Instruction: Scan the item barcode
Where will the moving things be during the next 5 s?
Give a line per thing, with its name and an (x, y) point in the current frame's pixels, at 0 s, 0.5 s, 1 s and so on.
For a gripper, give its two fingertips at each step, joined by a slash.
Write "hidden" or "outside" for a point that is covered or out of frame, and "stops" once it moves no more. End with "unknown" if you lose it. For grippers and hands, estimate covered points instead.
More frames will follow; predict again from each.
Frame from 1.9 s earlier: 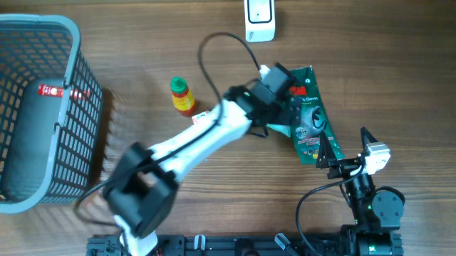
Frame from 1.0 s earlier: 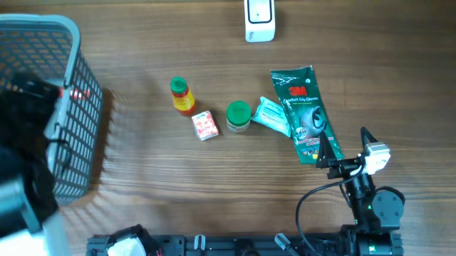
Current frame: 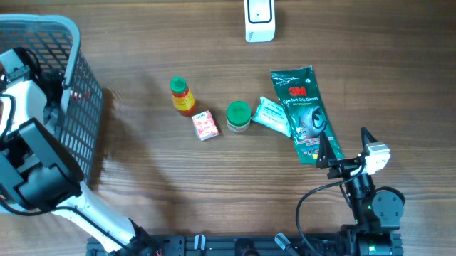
red stick sachet: (63, 92) (62, 94) (51, 116) (37, 111) (125, 75) (246, 113) (266, 135) stops
robot's left gripper: (47, 112)/(67, 86) (50, 110)/(71, 90) (58, 112)/(58, 112) (26, 97)/(26, 96) (118, 67)/(119, 67) (267, 117)/(267, 117) (252, 132)/(284, 138) (229, 78)/(269, 77) (68, 44)/(114, 31) outside/(44, 14) outside

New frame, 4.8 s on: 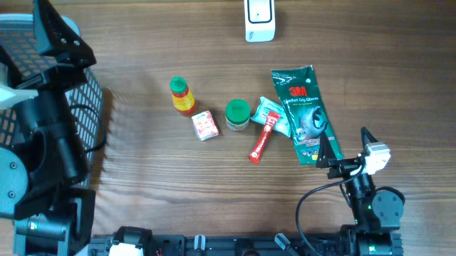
red stick sachet: (264, 137) (264, 137) (264, 137) (264, 137) (264, 137) (264, 137) (264, 137) (264, 137) (270, 140) (282, 145) (286, 148)
small jar with green lid: (237, 115) (237, 115) (237, 115) (237, 115) (237, 115) (237, 115) (237, 115) (237, 115) (243, 118) (253, 123) (257, 126)
robot's left gripper: outside (8, 35)/(83, 27) outside/(47, 137) outside/(45, 198) outside/(33, 175) (79, 137)/(120, 131) (103, 142)/(137, 132) (106, 151)/(138, 137) (113, 163)/(144, 148) (118, 176)/(148, 160) (118, 176)/(148, 160)
robot's right gripper: (324, 133)/(361, 128) (328, 129)/(354, 133) (306, 138)/(317, 152) (304, 139)/(326, 152) (305, 128)/(326, 145) (264, 96)/(291, 120) (239, 89)/(258, 119) (233, 97)/(247, 128) (230, 118)/(241, 138) (245, 134)/(278, 133) (241, 104)/(276, 112)

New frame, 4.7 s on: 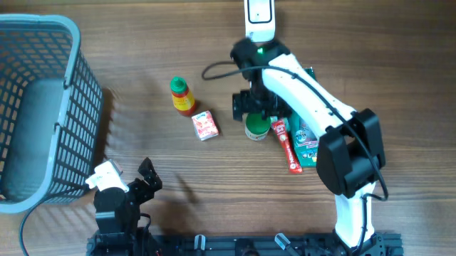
small jar with green lid: (257, 125) (257, 126) (257, 127) (256, 128) (258, 137) (259, 141) (277, 119) (274, 55) hidden hidden hidden
robot's right gripper: (242, 118)/(277, 117) (245, 102)/(277, 117) (248, 114)/(274, 129) (251, 123)/(268, 133) (243, 131)/(265, 139) (241, 139)/(263, 149) (272, 97)/(297, 105) (261, 21)/(284, 27) outside/(276, 1) (263, 0)/(284, 3) (439, 64)/(454, 83)

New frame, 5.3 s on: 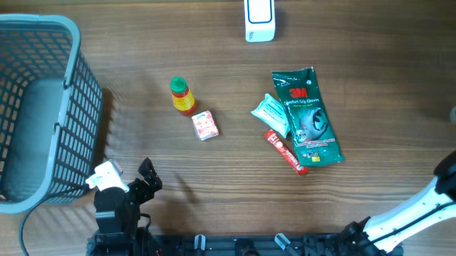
green 3M gloves package: (306, 117) (306, 117) (306, 117) (306, 117) (307, 116) (309, 113) (271, 105) (237, 103) (237, 93) (249, 72) (262, 51)
small jar with green lid: (455, 114) (454, 118) (453, 122) stops
robot's right gripper: outside outside (378, 44)/(410, 72) (284, 125)/(320, 121) (289, 133)/(318, 125) (319, 131)/(321, 131) (290, 116)/(290, 116) (245, 141)/(245, 141) (243, 133)/(243, 134) (253, 154)/(253, 154) (293, 108)/(293, 108)

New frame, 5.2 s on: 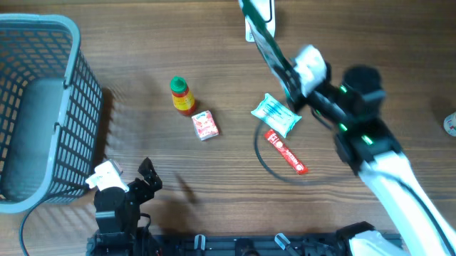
green 3M gloves package: (266, 43) (237, 3) (248, 1) hidden (436, 59) stops
light teal wipes packet: (276, 115) (276, 115) (276, 115) (276, 115) (276, 115) (276, 115) (276, 115) (272, 114) (262, 123) (262, 125) (269, 127)
robot's right gripper: (275, 62)/(276, 62) (254, 12)/(255, 11) (261, 7)/(262, 7) (429, 37)/(430, 37) (435, 58)/outside (339, 47)/(371, 69) (286, 115)/(304, 132) (276, 120)/(282, 126) (267, 132)/(267, 132) (263, 131)/(263, 132) (275, 131)/(274, 132)

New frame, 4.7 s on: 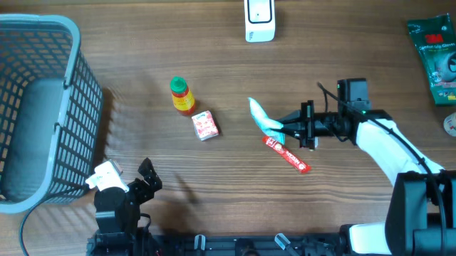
light teal wipes packet: (266, 122) (270, 131) (270, 126) (257, 92) (245, 38) (248, 7) (309, 24) (399, 55) (406, 70) hidden (406, 70)
robot's right gripper: (272, 127)/(272, 128) (275, 134)/(275, 135) (276, 126)/(276, 127) (269, 110)/(269, 111) (253, 38)/(253, 39) (251, 12)/(251, 12) (330, 7)/(330, 8) (416, 67)/(418, 71) (414, 24)/(434, 48) (263, 134)/(289, 125) (271, 157)/(284, 152)

